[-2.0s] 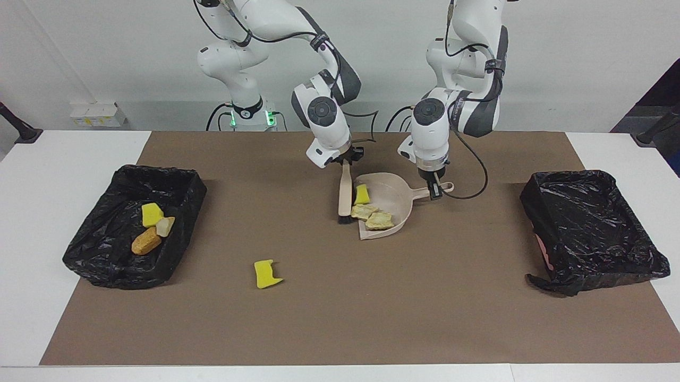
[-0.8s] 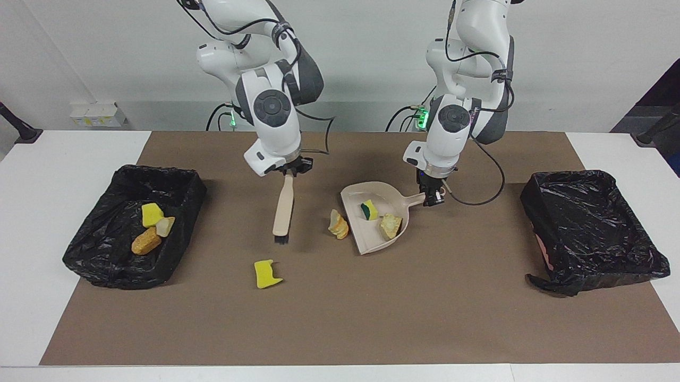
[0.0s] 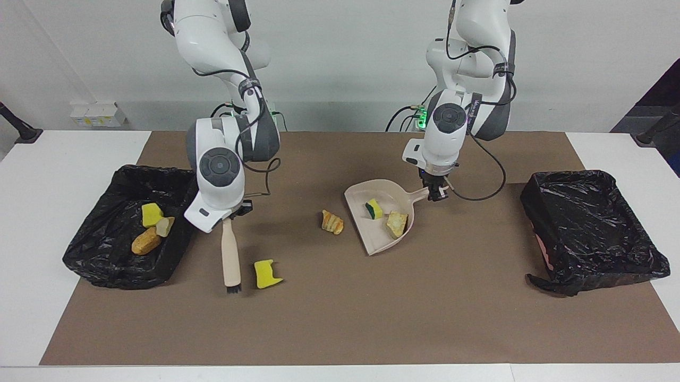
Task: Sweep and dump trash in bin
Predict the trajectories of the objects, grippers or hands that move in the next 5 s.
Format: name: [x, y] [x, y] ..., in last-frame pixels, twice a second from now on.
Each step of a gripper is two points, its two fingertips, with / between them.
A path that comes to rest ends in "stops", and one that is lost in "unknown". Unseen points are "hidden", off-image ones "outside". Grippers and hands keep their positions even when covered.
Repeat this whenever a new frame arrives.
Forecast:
beige hand brush: [231, 254] [246, 263] [286, 245] [325, 222] [355, 206] [362, 198] [335, 197] [314, 194] [325, 176] [344, 161] [342, 162]
beige dustpan: [382, 213] [384, 211] [384, 212] [384, 213] [384, 214] [383, 215] [391, 218] [427, 220] [484, 227] [499, 230] [497, 230]
yellow sponge piece: [267, 274] [273, 271] [305, 256] [344, 235] [374, 222] [380, 220] [382, 223] [419, 228] [478, 236] [493, 239] [491, 239]
small yellow-green sponge piece: [374, 208] [375, 206] [375, 207] [377, 209] [385, 209] [394, 209] [400, 212] [435, 214] [492, 220] [507, 223] [505, 223]
golden croissant piece: [333, 222] [333, 222] [333, 221] [340, 217] [370, 204] [378, 201] [381, 202] [412, 205] [464, 210] [481, 213] [478, 213]
pale bread chunk: [396, 223] [397, 220] [397, 221] [397, 223] [396, 225] [397, 225] [405, 229] [445, 233] [505, 240] [519, 244] [519, 244]
robot's left gripper: [426, 191]/[431, 199] [427, 186]/[432, 194] [427, 188]/[432, 196] [427, 189]/[432, 197] [427, 194]/[431, 201] [428, 197]/[432, 205] [434, 199]/[439, 207] [459, 196]/[466, 205] [525, 195]/[533, 204] [542, 200]/[551, 210] [542, 201]/[550, 210]
robot's right gripper: [221, 219]/[231, 217] [227, 226]/[236, 224] [271, 210]/[278, 208] [317, 190]/[325, 188] [347, 176]/[355, 175] [354, 168]/[362, 167] [330, 167]/[339, 166] [301, 167]/[309, 168] [322, 147]/[330, 147] [339, 135]/[347, 135] [336, 140]/[347, 140]

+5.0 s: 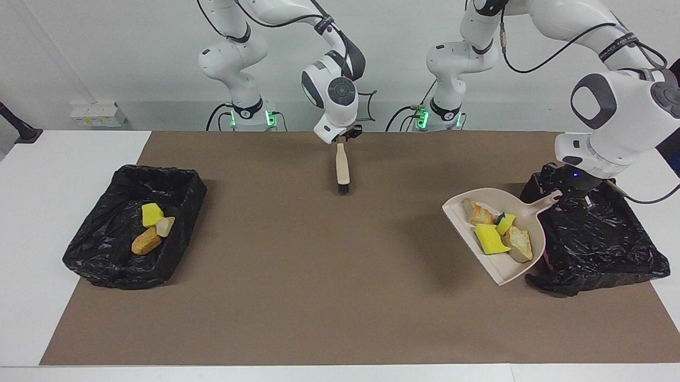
beige dustpan: [497, 230] [499, 230] [500, 230] [504, 230] [531, 232] [574, 220] [616, 215] [647, 212] [640, 200] [585, 216] [527, 250]
yellow sponge piece: [491, 239] [492, 239] [494, 239] [498, 239] [526, 241] [563, 229] [582, 229] [580, 245] [579, 251] hidden [579, 251]
small yellow-green sponge piece: [505, 223] [506, 223] [508, 223] [511, 223] [538, 223] [581, 214] [607, 213] [607, 224] [602, 228] hidden [601, 228]
golden croissant piece: [478, 213] [480, 213] [481, 213] [485, 213] [512, 215] [553, 206] [577, 209] [577, 223] [575, 227] hidden [575, 227]
pale bread chunk: [518, 244] [519, 244] [521, 244] [525, 244] [554, 244] [595, 234] [615, 235] [609, 249] [605, 256] stops
robot's left gripper: [542, 201]/[550, 210] [542, 201]/[551, 210] [544, 200]/[552, 209] [545, 200]/[554, 209] [570, 197]/[580, 206] [618, 194]/[628, 203] outside outside outside [644, 173]/[656, 181] [555, 199]/[567, 205]
robot's right gripper: [336, 140]/[346, 140] [336, 142]/[361, 141] [291, 150]/[322, 149] [214, 155]/[247, 158] [156, 148]/[192, 151] [159, 149]/[196, 152] [160, 149]/[196, 152] [158, 149]/[194, 152] [141, 134]/[181, 138] [151, 125]/[190, 128] [148, 125]/[188, 128]

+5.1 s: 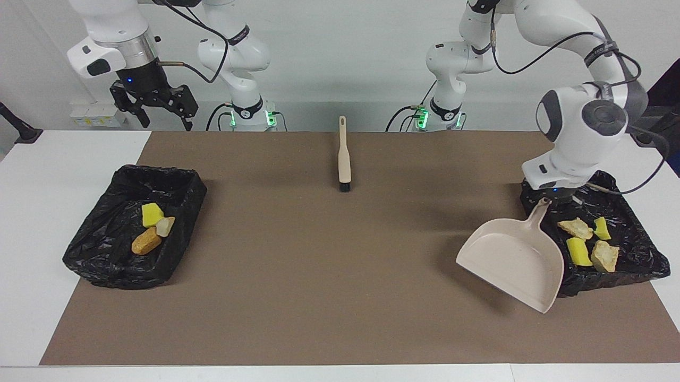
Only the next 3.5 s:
beige dustpan: [514, 259] [425, 269] [350, 260] [349, 268] stops
robot's left gripper: [534, 207]/[546, 212] [432, 219]/[442, 222] [356, 216]/[366, 218] [366, 221]/[393, 222] [417, 211]/[449, 211] [496, 173]/[531, 178] [511, 150]/[549, 154] [512, 150]/[550, 154]

